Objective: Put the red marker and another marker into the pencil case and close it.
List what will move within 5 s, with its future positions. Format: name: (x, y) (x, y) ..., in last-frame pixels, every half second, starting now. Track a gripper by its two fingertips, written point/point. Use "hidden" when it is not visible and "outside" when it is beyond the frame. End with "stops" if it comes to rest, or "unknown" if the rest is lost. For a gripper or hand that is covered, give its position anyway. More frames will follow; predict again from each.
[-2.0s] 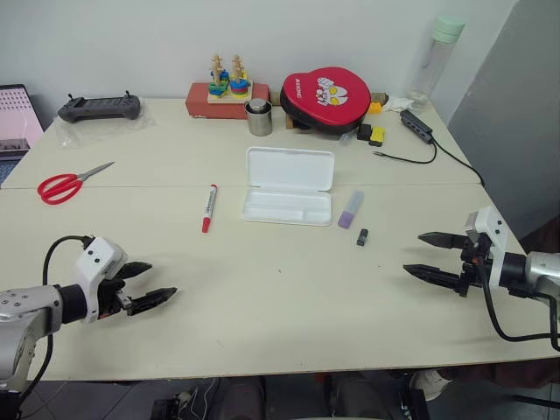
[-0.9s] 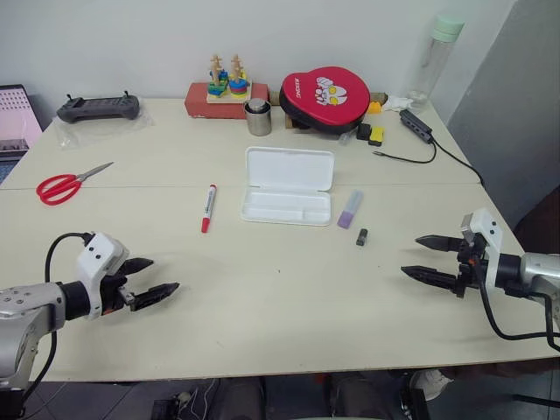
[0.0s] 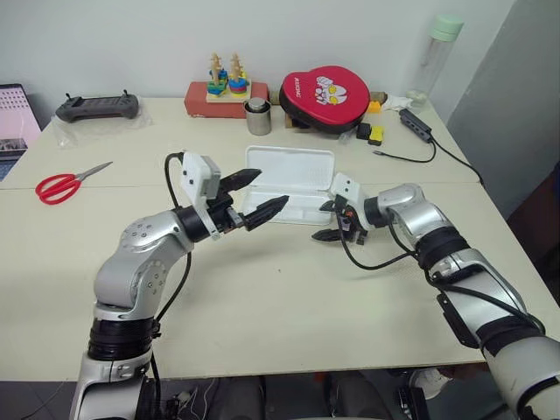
white plastic pencil case: (288, 186) (293, 188) (286, 187) (273, 230) stops
red and white marker: hidden hidden (204, 209) (204, 209) (204, 209) (207, 207) (207, 207) (207, 207) (199, 204) (213, 209) (246, 222)
left gripper: (262, 171)/(289, 197) (252, 169)/(281, 194) (231, 180)/(260, 205) (218, 198)/(246, 220) (173, 178)/(207, 189) (194, 199)/(226, 207) (200, 208)/(229, 213) (195, 210)/(221, 211) (191, 209)/(205, 209) (207, 212)/(216, 214) (243, 221)/(247, 228)
right gripper: (318, 209)/(312, 236) (311, 220)/(309, 229) (303, 222)/(301, 229) (300, 264)/(298, 270) (294, 216)/(293, 247) (299, 139)/(283, 178) (304, 126)/(286, 165) (309, 126)/(291, 165) (310, 126)/(292, 165) (323, 132)/(305, 171) (343, 140)/(324, 180)

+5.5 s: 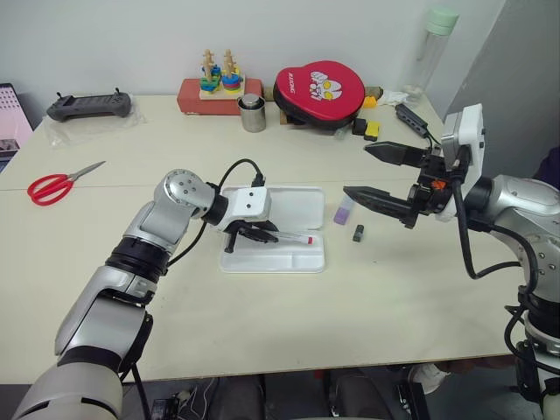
red and white marker: (280, 235) (274, 246) (276, 244) (276, 244) (276, 244) (276, 244) (271, 246) (269, 247) (271, 245) stops
purple highlighter marker: (347, 207) (347, 207) (347, 207) (347, 207) (347, 207) hidden hidden (307, 169) (278, 231) (265, 258) (266, 258)
left gripper: (278, 230)/(278, 241) (277, 233)/(275, 250) (332, 184)/(341, 225) (312, 154)/(334, 188) (313, 152)/(336, 186) (311, 147)/(335, 180) (266, 157)/(286, 194) (226, 179)/(239, 219) (212, 201)/(221, 243) (207, 207)/(216, 250) (214, 207)/(224, 249)
right gripper: (364, 148)/(343, 189) (366, 153)/(345, 192) (384, 171)/(353, 184) (398, 194)/(367, 192) (367, 203)/(333, 201) (353, 208)/(340, 207) (337, 164)/(327, 172) (312, 171)/(304, 184) (282, 228)/(278, 241) (268, 244)/(264, 264) (283, 216)/(277, 250)

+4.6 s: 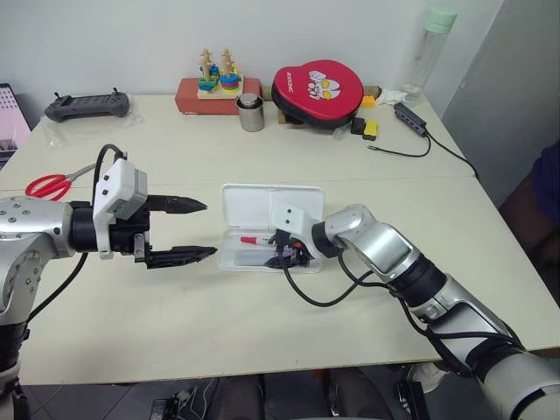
small black USB stick: hidden hidden hidden hidden hidden hidden hidden (351, 232) (337, 233) (322, 233) (307, 246)
left gripper: (207, 207)/(217, 249) (215, 207)/(226, 249) (233, 203)/(242, 246) (235, 204)/(245, 247) (236, 205)/(246, 248) (244, 197)/(254, 240) (278, 184)/(291, 227) (307, 182)/(321, 226) (291, 187)/(304, 230) (275, 191)/(288, 233) (261, 201)/(273, 241)
right gripper: (267, 241)/(263, 264) (287, 209)/(280, 246) (290, 221)/(286, 258) (291, 224)/(289, 261) (293, 226)/(291, 262) (298, 216)/(293, 253) (342, 209)/(324, 232) (375, 223)/(347, 226) (349, 226)/(331, 230) (323, 229)/(315, 234) (301, 241)/(297, 248)

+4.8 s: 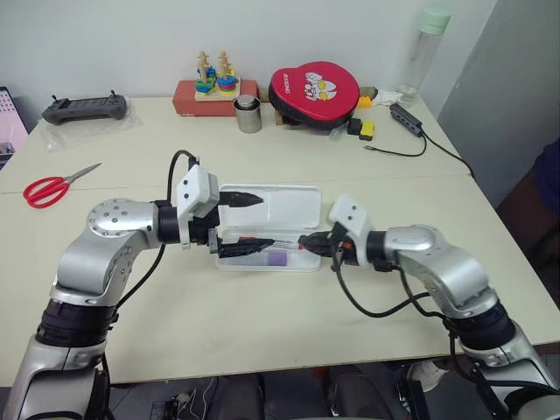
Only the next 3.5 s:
white plastic pencil case: (270, 228) (273, 228) (274, 228) (271, 228) (270, 228) (269, 231) (268, 243) (266, 250)
small black USB stick: (306, 241) (307, 254) (308, 258) (306, 259) (305, 259) (305, 260) hidden hidden
left gripper: (263, 200)/(275, 241) (256, 202)/(270, 243) (256, 198)/(270, 239) (234, 176)/(257, 212) (205, 156)/(237, 185) (200, 159)/(230, 188) (203, 182)/(228, 214) (205, 196)/(227, 229)
right gripper: (301, 237)/(298, 242) (301, 247)/(295, 256) (304, 237)/(294, 262) (296, 169)/(281, 201) (293, 142)/(287, 152) (289, 168)/(287, 173) (281, 220)/(279, 224) (275, 245)/(273, 249)

